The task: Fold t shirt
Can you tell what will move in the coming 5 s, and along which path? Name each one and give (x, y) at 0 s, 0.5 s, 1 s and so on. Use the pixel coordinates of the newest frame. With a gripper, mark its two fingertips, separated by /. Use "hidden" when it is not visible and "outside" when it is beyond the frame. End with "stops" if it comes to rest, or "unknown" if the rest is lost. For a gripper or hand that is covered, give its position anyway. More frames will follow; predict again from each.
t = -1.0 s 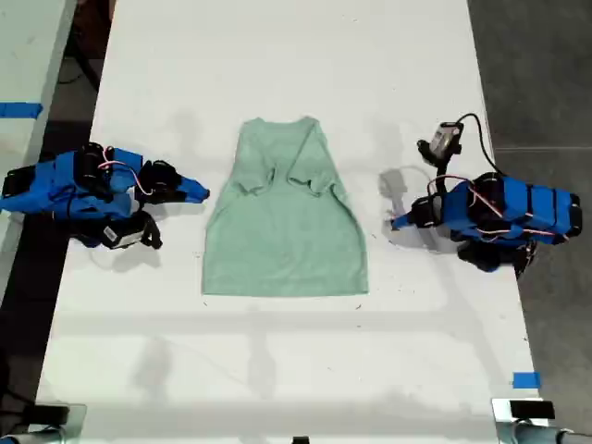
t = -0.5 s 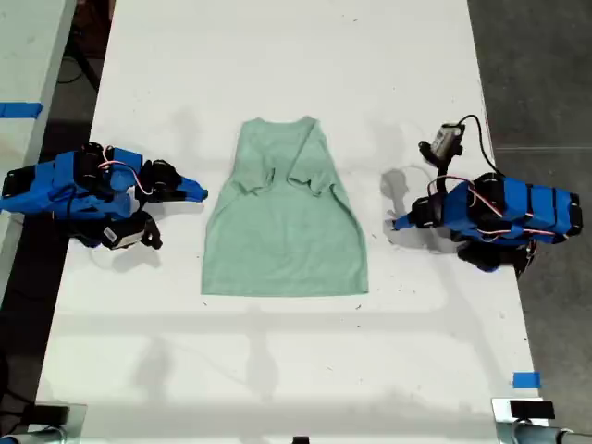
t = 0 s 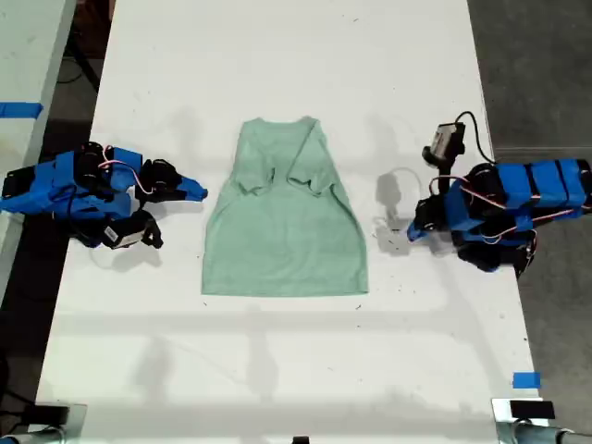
mint green t-shirt: (284, 216) (284, 216) (284, 216) (284, 216) (288, 216) (283, 217) (277, 218) stops
robot's right gripper: (414, 235)/(414, 235) (384, 260)/(377, 260) (379, 283)/(358, 284) (375, 277)/(355, 277) (370, 273)/(368, 273) (353, 274)/(351, 274) (321, 282)/(320, 283) (308, 284)/(287, 299) (300, 274)/(284, 284) (361, 231)/(346, 233) (397, 241)/(386, 241)

